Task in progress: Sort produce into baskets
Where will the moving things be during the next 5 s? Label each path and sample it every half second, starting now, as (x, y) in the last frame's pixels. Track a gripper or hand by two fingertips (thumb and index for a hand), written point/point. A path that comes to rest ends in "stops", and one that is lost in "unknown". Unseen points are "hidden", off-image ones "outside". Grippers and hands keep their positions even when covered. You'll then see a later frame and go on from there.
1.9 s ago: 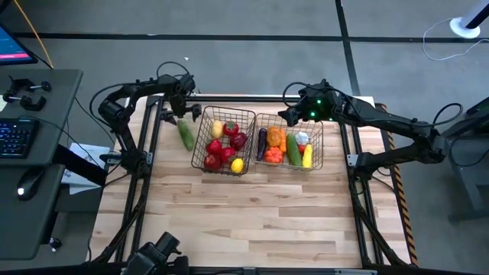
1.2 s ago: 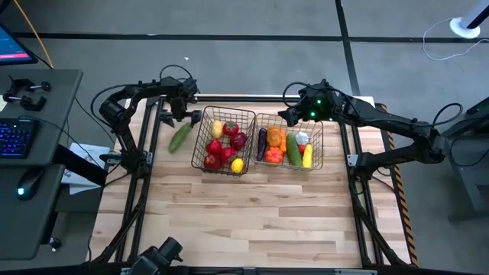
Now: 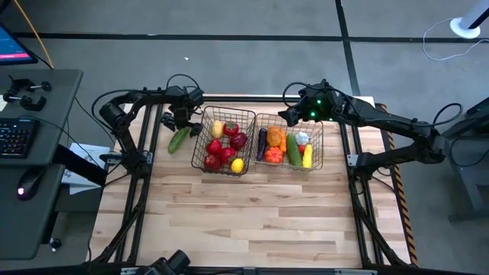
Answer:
green cucumber: (180, 138) (184, 127) (183, 86) (238, 103) (270, 119) (271, 128) (270, 129) (269, 131) (265, 134) (261, 138) (259, 140)
robot's left gripper: (174, 132)/(190, 138) (185, 124)/(190, 125) (182, 79)/(188, 79) (239, 89)/(244, 92) (277, 115)/(280, 120) (275, 106)/(281, 114) (254, 91)/(262, 104) (225, 80)/(234, 92) (210, 85)/(219, 94) (205, 82)/(216, 90) (202, 79)/(212, 87)
robot's right gripper: (279, 113)/(290, 108) (279, 113)/(290, 108) (279, 114)/(290, 109) (286, 112)/(297, 106) (298, 104)/(309, 99) (297, 105)/(308, 100) (316, 114)/(333, 115) (338, 118)/(341, 118) (337, 132)/(337, 132) (324, 126)/(324, 126) (322, 117)/(322, 117)

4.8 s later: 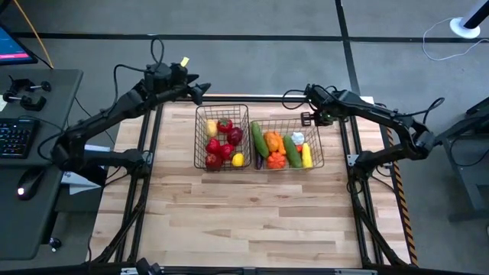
robot's left gripper: (199, 76)/(210, 84) (221, 95)/(224, 101) (208, 117)/(208, 119) (196, 128)/(196, 128) (199, 142)/(199, 142) (204, 149)/(204, 149) (205, 156)/(205, 156) stops
robot's right gripper: (318, 122)/(318, 122) (328, 98)/(328, 98) (319, 96)/(319, 96) (310, 92)/(310, 92) (324, 104)/(324, 104) (349, 117)/(349, 117) (359, 135)/(359, 135) (332, 139)/(332, 139) (319, 147)/(319, 147) (314, 163)/(314, 163) (305, 168)/(305, 168)

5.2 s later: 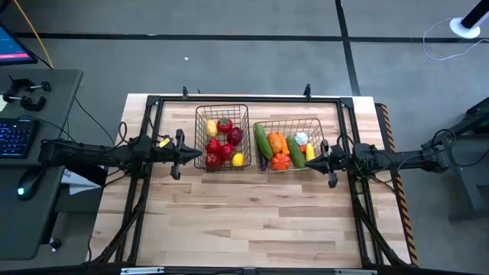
robot's left gripper: (202, 154)/(202, 154) (203, 159)/(203, 159) (201, 160)/(201, 160) (194, 154)/(194, 154) (187, 150)/(187, 150) (187, 150)/(187, 150) (191, 154)/(191, 154) stops

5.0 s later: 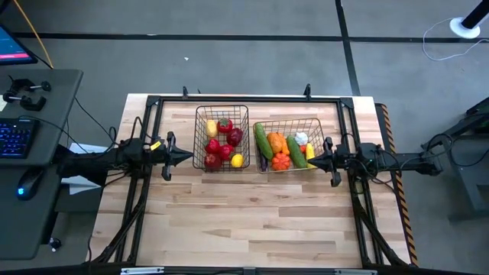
human hand: outside outside outside outside outside outside (2, 216)/(27, 192) (8, 190)/(31, 173) (13, 191)/(29, 170) stops

